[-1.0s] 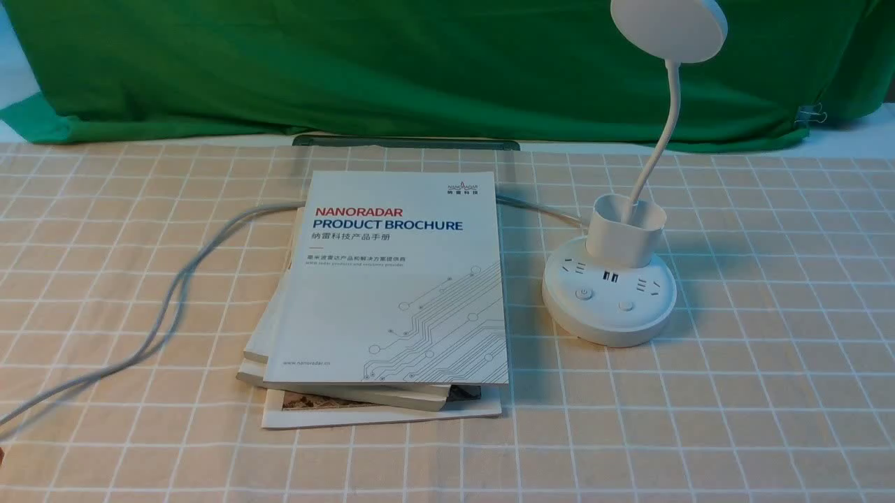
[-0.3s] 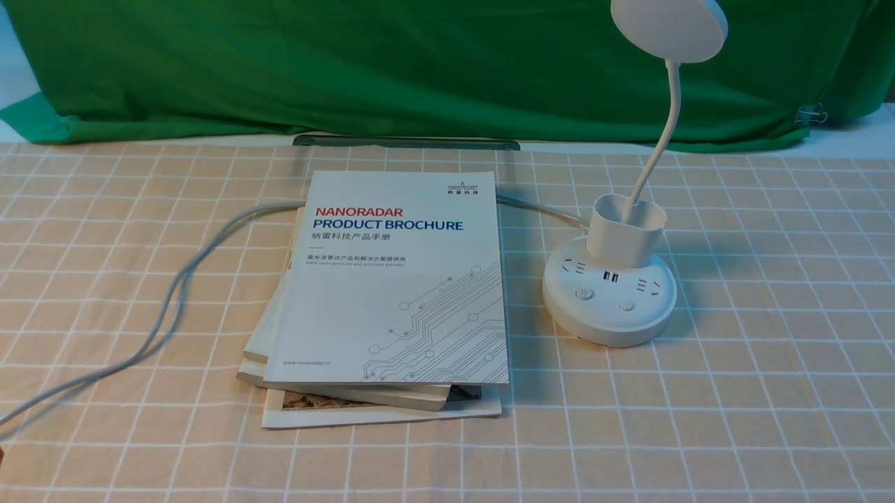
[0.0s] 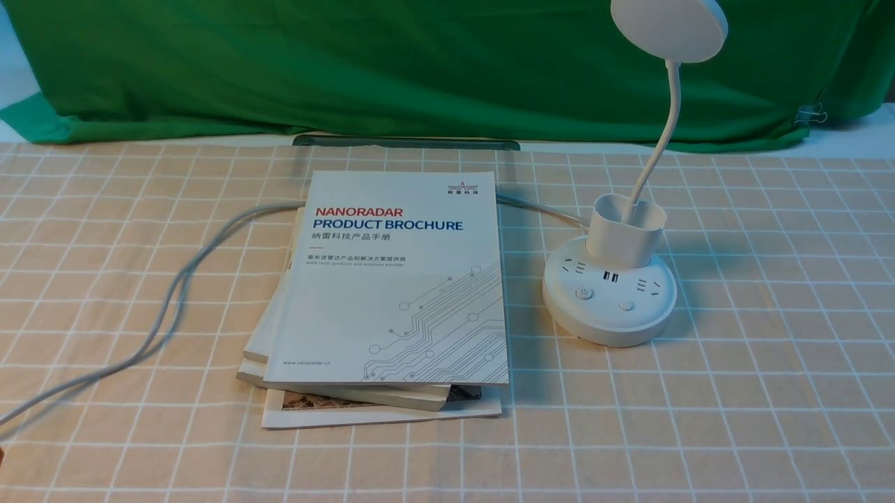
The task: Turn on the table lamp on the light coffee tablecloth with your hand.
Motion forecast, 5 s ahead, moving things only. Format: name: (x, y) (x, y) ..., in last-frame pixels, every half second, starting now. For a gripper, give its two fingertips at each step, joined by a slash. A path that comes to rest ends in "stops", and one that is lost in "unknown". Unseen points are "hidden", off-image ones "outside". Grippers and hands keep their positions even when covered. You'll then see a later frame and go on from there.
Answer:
robot's right gripper: outside outside outside outside (854, 184)/(857, 183) (670, 286)/(672, 285) (629, 298)/(632, 297) (622, 298)/(624, 296) (622, 298)/(624, 297) (627, 302)/(629, 301) (743, 261)/(747, 259)

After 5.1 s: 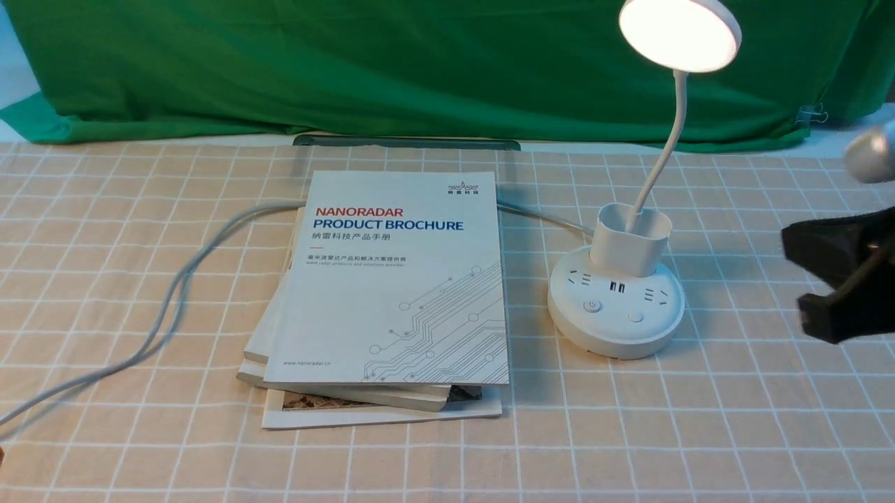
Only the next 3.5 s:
robot's right gripper: (789, 243)/(794, 241) outside outside outside outside outside stops

